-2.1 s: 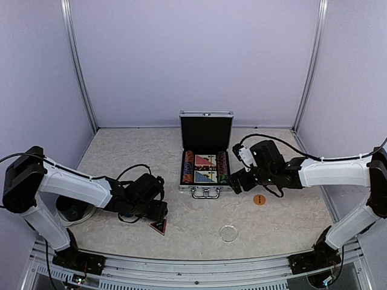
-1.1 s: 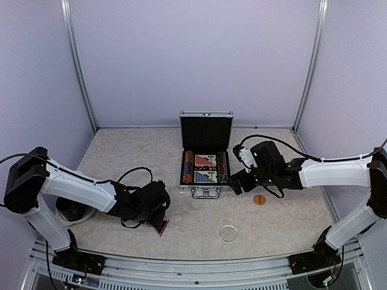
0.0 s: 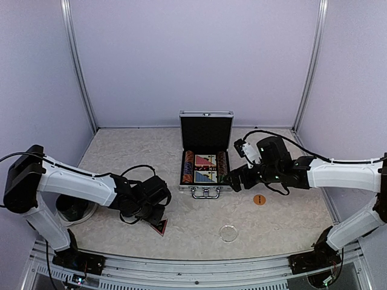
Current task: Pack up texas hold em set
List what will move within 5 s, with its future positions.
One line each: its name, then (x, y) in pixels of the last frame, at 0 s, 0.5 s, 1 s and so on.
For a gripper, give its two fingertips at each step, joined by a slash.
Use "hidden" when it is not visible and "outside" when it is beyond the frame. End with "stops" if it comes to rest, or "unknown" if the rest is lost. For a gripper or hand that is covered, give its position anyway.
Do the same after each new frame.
robot's left gripper: (152, 212)/(160, 216) (160, 204)/(168, 209) (168, 205)/(176, 210) (174, 207)/(182, 214) (176, 207)/(184, 213) (175, 207)/(183, 214) (172, 205)/(186, 218) (164, 199)/(185, 216) (158, 198)/(180, 211) (152, 198)/(174, 210) (148, 202)/(171, 213)
robot's right gripper: (224, 179)/(243, 169) (208, 181)/(223, 177) (193, 189)/(204, 191) (184, 196)/(191, 203) (178, 201)/(183, 208) (175, 206)/(176, 209) (175, 210)/(176, 211) (194, 179)/(194, 179) (212, 169)/(213, 169) (218, 171)/(219, 171) (221, 174)/(222, 173)

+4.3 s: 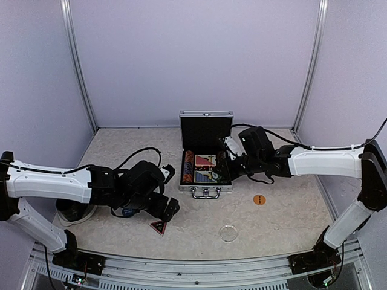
robot's left gripper: (156, 196)/(178, 209) (148, 202)/(171, 213) (147, 203)/(169, 214) (141, 217)/(164, 228) (141, 224)/(163, 235) (144, 225)/(166, 236) (141, 215)/(164, 223) (139, 211)/(162, 217) (134, 204)/(157, 208) stops
robot's right gripper: (215, 170)/(216, 169) (220, 175)/(221, 174) (222, 171)/(223, 171) (216, 172)/(217, 172) (209, 177)/(210, 176) (221, 178)/(222, 177) (225, 174)/(226, 173) (226, 179)/(226, 178) (225, 180)/(226, 178) (219, 183)/(220, 182) (221, 184)/(221, 183)

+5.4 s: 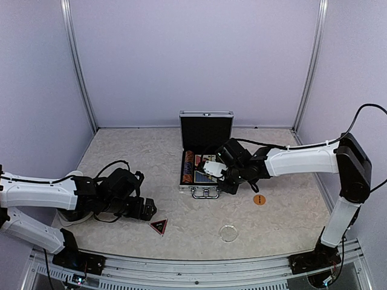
robot's right gripper: (221, 182)/(221, 180) (220, 182)/(220, 181) (224, 186)/(228, 175) (221, 172)/(234, 155) (224, 196)/(240, 182) (217, 203)/(231, 191) (216, 203)/(226, 194) (215, 206)/(224, 198) (219, 208)/(227, 200) (220, 207)/(226, 201) (222, 201)/(228, 195)

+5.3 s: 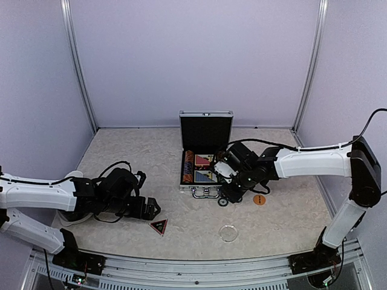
dark green poker chip: (223, 202) hidden (217, 203) hidden hidden hidden (160, 248) (160, 248) (160, 248) (160, 248) hidden
robot's left gripper: (138, 207)/(160, 210) (140, 206)/(162, 210) (140, 206)/(162, 209) (139, 206)/(161, 209) (140, 206)/(161, 209) (140, 206)/(162, 209) (140, 206)/(162, 208) (128, 197)/(150, 196) (123, 198)/(145, 196) stops
robot's right gripper: (222, 197)/(229, 189) (220, 209)/(230, 198) (218, 209)/(225, 202) (216, 209)/(225, 200) (213, 207)/(220, 199) (215, 205)/(219, 200) (196, 222)/(202, 206) (164, 249)/(166, 226) (159, 256)/(160, 232) (157, 254)/(158, 234) (158, 259)/(159, 241)

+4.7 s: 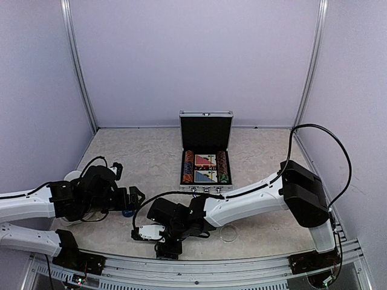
robot's left gripper: (123, 199)/(144, 196) (123, 200)/(144, 197) (126, 201)/(147, 199) (130, 203)/(150, 201) (140, 204)/(158, 203) (150, 210)/(168, 212) (156, 209)/(174, 213) (158, 210)/(176, 215) (161, 210)/(179, 214) (163, 210)/(182, 215) (165, 208)/(183, 213)
robot's right gripper: (158, 259)/(159, 238) (158, 255)/(158, 242) (160, 253)/(161, 242) (164, 240)/(166, 228) (174, 229)/(176, 216) (179, 218)/(182, 206) (191, 206)/(196, 195) (210, 195)/(217, 186) (221, 189)/(230, 182) (235, 178)/(244, 174) (237, 177)/(246, 174)

